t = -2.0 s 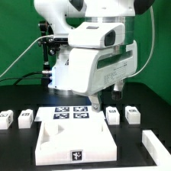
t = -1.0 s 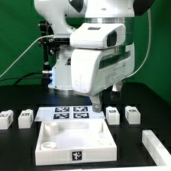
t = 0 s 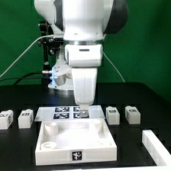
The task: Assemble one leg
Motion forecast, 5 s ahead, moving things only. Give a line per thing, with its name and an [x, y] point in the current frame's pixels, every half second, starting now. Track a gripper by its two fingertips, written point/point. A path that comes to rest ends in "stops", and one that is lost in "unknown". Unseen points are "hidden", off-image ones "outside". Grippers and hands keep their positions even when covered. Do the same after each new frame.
white square tabletop: [76, 142] [76, 142] [76, 142] [77, 143] [79, 145] [85, 147] [115, 151] [117, 152] stops
gripper: [84, 115]/[83, 104] [73, 130]/[72, 119] [73, 132]/[73, 124] [73, 128]/[73, 127] [73, 128]/[73, 127] [85, 130]/[85, 129] [108, 136]/[108, 135] [108, 138]/[108, 137] [109, 142]/[106, 134] [110, 145]/[106, 132] [109, 146]/[106, 132]

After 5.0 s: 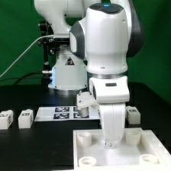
gripper: [109, 146]/[106, 132] [115, 128]/[117, 117] [126, 123]/[143, 115] [131, 117]/[156, 114] [128, 115]/[152, 112] [125, 112]/[149, 111] [125, 113]/[148, 112] [126, 113]/[148, 112] [126, 115]/[147, 114] [132, 114]/[141, 114] [132, 114]/[141, 114]

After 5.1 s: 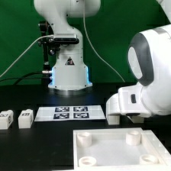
white table leg with tags: [135, 114] [136, 106] [142, 83] [146, 87] [150, 97] [150, 106] [148, 121] [150, 133] [151, 139] [151, 140] [151, 140]
gripper: [132, 114]/[141, 114] [130, 105]/[140, 104] [134, 81]/[147, 80] [140, 77]/[153, 75] [140, 90]/[155, 88] [141, 94]/[156, 91] [139, 114]/[154, 111] [142, 127]/[157, 124] [141, 133]/[156, 130] stops

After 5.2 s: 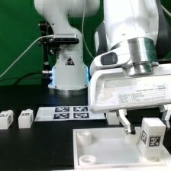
gripper: [136, 133]/[161, 130] [131, 134]/[165, 130] [132, 133]/[165, 129] [136, 121]/[169, 115] [133, 129]/[168, 123] [137, 130]/[166, 126] [142, 128]/[160, 129] [144, 128]/[157, 133] [149, 127]/[156, 134] [137, 128]/[169, 135] [134, 134]/outside

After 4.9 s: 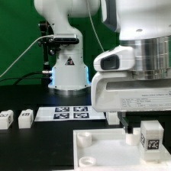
gripper: [134, 132]/outside [140, 133]/[167, 132] [144, 131]/[159, 135] [153, 131]/[157, 137] [149, 129]/[163, 140] [141, 131]/outside [141, 134]/[169, 135] [145, 134]/[160, 137] [150, 134]/[156, 140] [146, 133]/[162, 142] [136, 135]/outside

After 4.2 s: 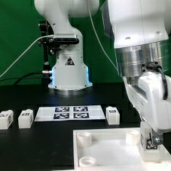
gripper: [150, 134]/[156, 140] [140, 133]/[169, 140] [133, 137]/[169, 137] [136, 137]/[163, 135] [139, 136]/[156, 137] [140, 133]/[150, 139] [145, 132]/[147, 139] [138, 132]/[164, 142] [132, 135]/[167, 139] [132, 137]/[169, 136] [142, 136]/[158, 138]

